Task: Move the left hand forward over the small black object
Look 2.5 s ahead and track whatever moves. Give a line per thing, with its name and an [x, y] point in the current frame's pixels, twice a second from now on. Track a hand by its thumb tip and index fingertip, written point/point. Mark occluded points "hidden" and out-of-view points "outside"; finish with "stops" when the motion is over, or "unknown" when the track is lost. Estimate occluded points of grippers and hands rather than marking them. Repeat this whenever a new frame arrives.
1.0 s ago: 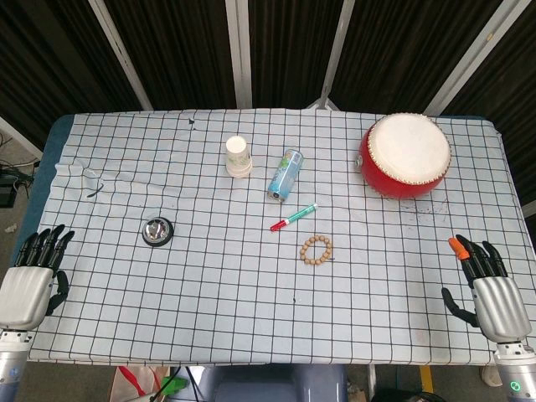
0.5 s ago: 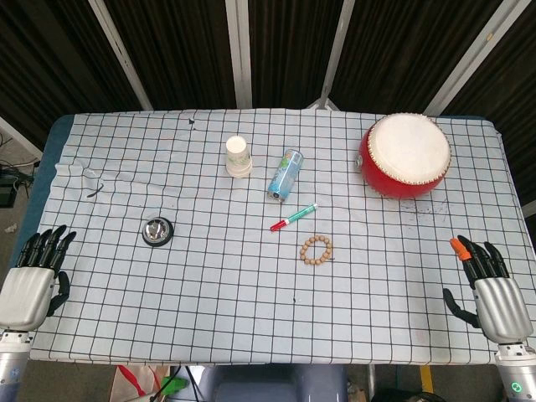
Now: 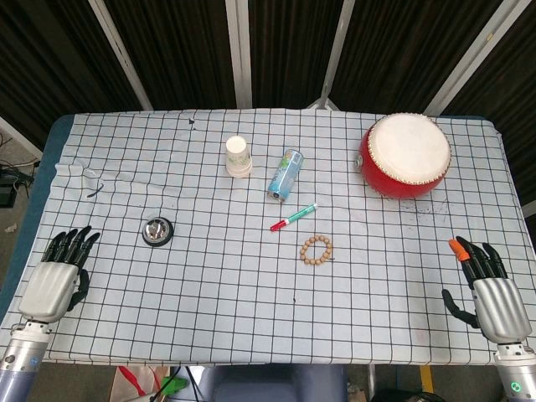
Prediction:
left robot hand: [84, 271]/[100, 234] [123, 245]/[138, 215] [157, 231]/[172, 204] [170, 231]/[184, 207] [172, 234]/[186, 210] [171, 228]/[185, 201]

